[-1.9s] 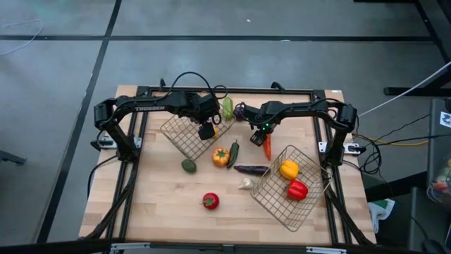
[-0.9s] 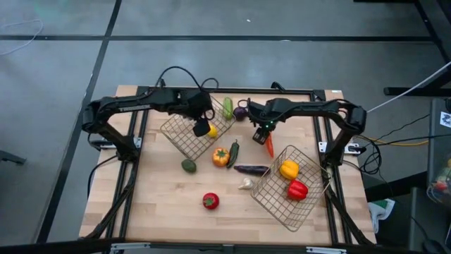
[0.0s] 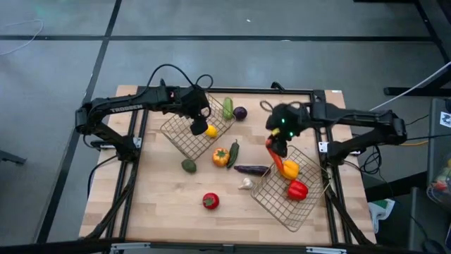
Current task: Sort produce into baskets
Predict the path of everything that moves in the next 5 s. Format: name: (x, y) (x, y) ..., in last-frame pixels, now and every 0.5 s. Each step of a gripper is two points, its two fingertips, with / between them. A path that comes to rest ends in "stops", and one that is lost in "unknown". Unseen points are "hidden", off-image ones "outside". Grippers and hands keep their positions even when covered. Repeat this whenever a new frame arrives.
orange carrot: (274, 155) (284, 180) (282, 192) (279, 201) (277, 203) stops
robot's left gripper: (202, 109)/(206, 119) (202, 109)/(207, 119) (203, 109)/(207, 119) (203, 109)/(207, 119) (203, 109)/(207, 119) (204, 110)/(207, 121) (208, 121)/(211, 133) (207, 143)/(209, 156) (207, 169)/(209, 182) (208, 174)/(210, 186) (209, 174)/(211, 187)
robot's right gripper: (267, 147)/(268, 141) (277, 177)/(276, 169) (271, 197)/(268, 189) (268, 199)/(265, 192) (268, 202)/(264, 190) (272, 197)/(268, 184) (272, 185)/(268, 172) (274, 162)/(272, 149) (274, 156)/(272, 143) stops

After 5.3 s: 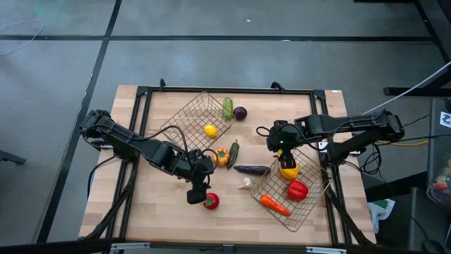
robot's left gripper: (209, 175)/(211, 187) (210, 176)/(211, 189) (211, 175)/(212, 188) (215, 175)/(217, 187) (212, 174)/(214, 192) (212, 189)/(212, 208) (212, 190)/(213, 209) (212, 192)/(213, 211) (211, 193)/(212, 211) (212, 191)/(214, 206) (215, 184)/(216, 199)
robot's right gripper: (274, 156)/(272, 143) (274, 156)/(272, 143) (272, 156)/(270, 143) (268, 155)/(266, 142) (265, 155)/(264, 142) stops

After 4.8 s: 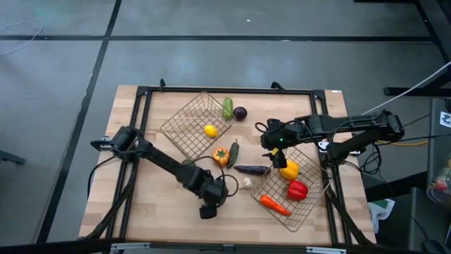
red tomato: hidden (218, 165) (210, 132) (203, 115) (197, 120) (192, 125) stops
robot's left gripper: (212, 191)/(213, 206) (218, 161)/(222, 175) (210, 119)/(218, 130) (198, 115)/(206, 124) (190, 123)/(199, 132) (190, 124)/(199, 132) (190, 124)/(198, 133) (189, 124)/(199, 134) (190, 123)/(201, 133) (196, 116)/(206, 128) (204, 110)/(214, 122)
robot's right gripper: (262, 155)/(261, 141) (262, 155)/(261, 141) (260, 154)/(259, 141) (260, 154)/(259, 141) (260, 154)/(259, 141) (260, 154)/(259, 141) (260, 154)/(259, 141) (260, 154)/(259, 141) (259, 152)/(258, 139) (257, 152)/(256, 138) (253, 156)/(253, 143)

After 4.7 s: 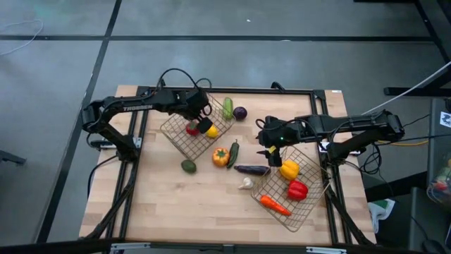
purple eggplant: (252, 170) (252, 170) (252, 170) (252, 170) (252, 170) (252, 170) (252, 168) (254, 166) (258, 160) (266, 162) hidden
robot's left gripper: (199, 113)/(209, 125) (207, 109)/(216, 121) (209, 113)/(218, 125) stops
robot's right gripper: (257, 152)/(257, 138) (250, 162)/(249, 150) (246, 163)/(248, 153) (246, 168)/(247, 158) (245, 167)/(246, 156) (247, 173)/(247, 163) (249, 173)/(249, 165) (249, 169)/(249, 164) (254, 163)/(254, 157) (268, 172)/(266, 166) (283, 190)/(280, 183)

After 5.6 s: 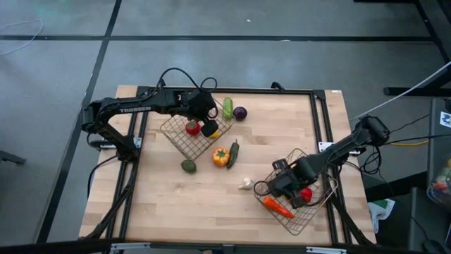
robot's left gripper: (210, 113)/(218, 126) (211, 117)/(219, 131) (212, 120)/(219, 135) (214, 131)/(219, 147) (204, 148)/(208, 165) (184, 155)/(189, 173) (180, 158)/(185, 175) (188, 159)/(192, 176) (188, 158)/(192, 175) (188, 160)/(192, 174) (190, 165)/(193, 176)

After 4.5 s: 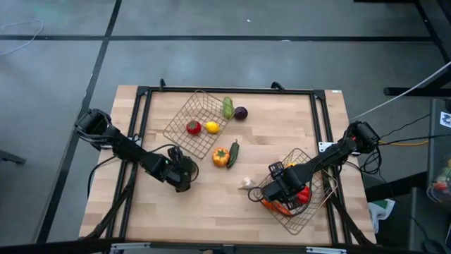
green avocado: (189, 166) (191, 169) (200, 175) (217, 163) (222, 120) (207, 109) (203, 112) (206, 113) (208, 113) (208, 113) hidden
robot's left gripper: (188, 160)/(192, 174) (190, 165)/(193, 176) (198, 171)/(201, 182) (219, 160)/(222, 173) (218, 111)/(225, 121) (201, 109)/(209, 115) (198, 113)/(206, 119) (197, 112)/(207, 119) (197, 111)/(208, 120) (205, 109)/(214, 120) (215, 106)/(223, 120)
robot's right gripper: (284, 194)/(278, 181) (284, 194)/(278, 181) (286, 193)/(280, 180) (286, 193)/(280, 180) (286, 193)/(280, 180) (285, 194)/(279, 181) (285, 194)/(279, 181) (285, 194)/(279, 181) (287, 192)/(281, 179) (274, 177)/(271, 163) (250, 150)/(249, 136)

